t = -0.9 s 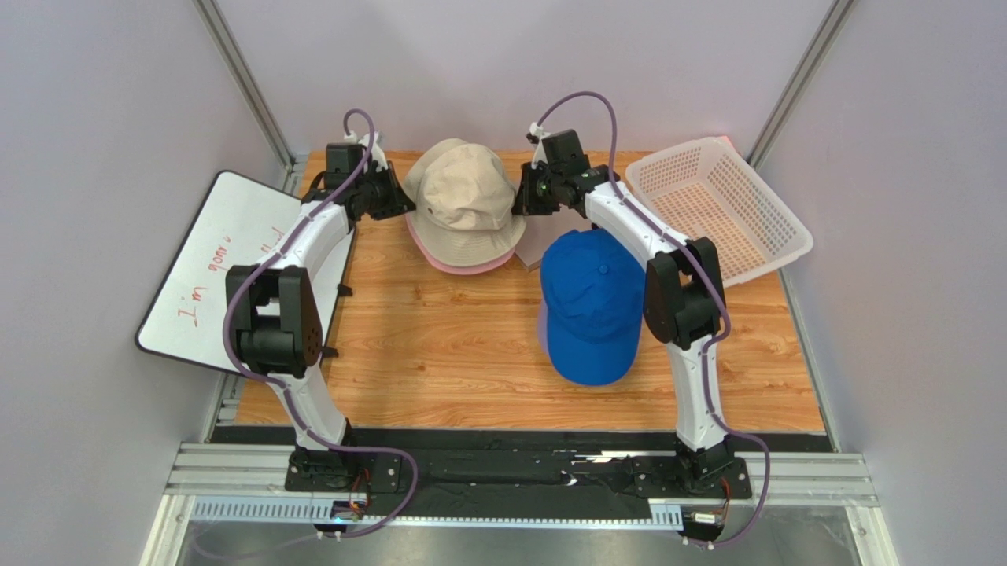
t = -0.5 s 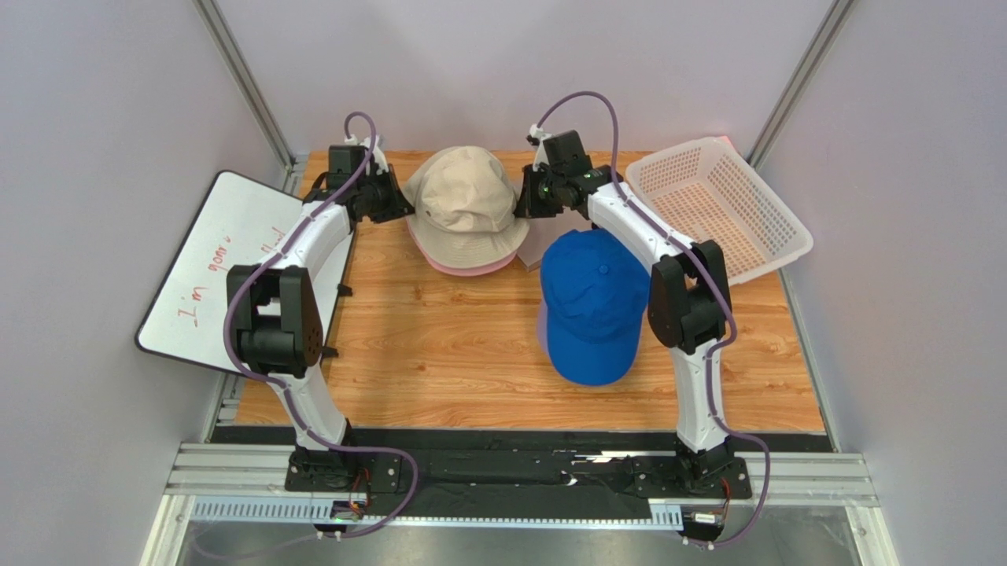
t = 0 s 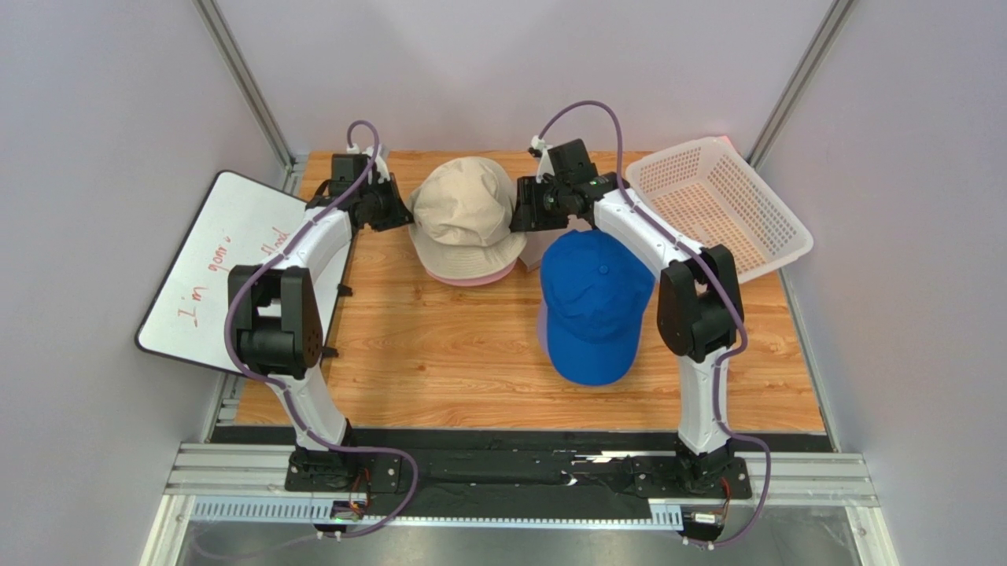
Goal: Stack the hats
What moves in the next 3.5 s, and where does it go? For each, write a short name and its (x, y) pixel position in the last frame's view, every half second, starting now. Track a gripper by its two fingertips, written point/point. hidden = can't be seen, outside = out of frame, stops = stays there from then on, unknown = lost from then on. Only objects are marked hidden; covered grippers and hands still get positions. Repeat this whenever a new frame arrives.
robot's left gripper: (411, 220)/(411, 220) (416, 227)/(416, 227) (414, 229)/(414, 229) (414, 229)/(414, 229) (414, 229)/(414, 229) (397, 234)/(415, 228) (339, 234)/(372, 217) (314, 227)/(357, 218)
robot's right gripper: (516, 229)/(534, 228) (523, 231)/(548, 229) (531, 226)/(547, 225) (526, 218)/(538, 218) (516, 221)/(521, 221) (509, 224)/(530, 225) (582, 200)/(613, 205) (674, 230)/(719, 240)

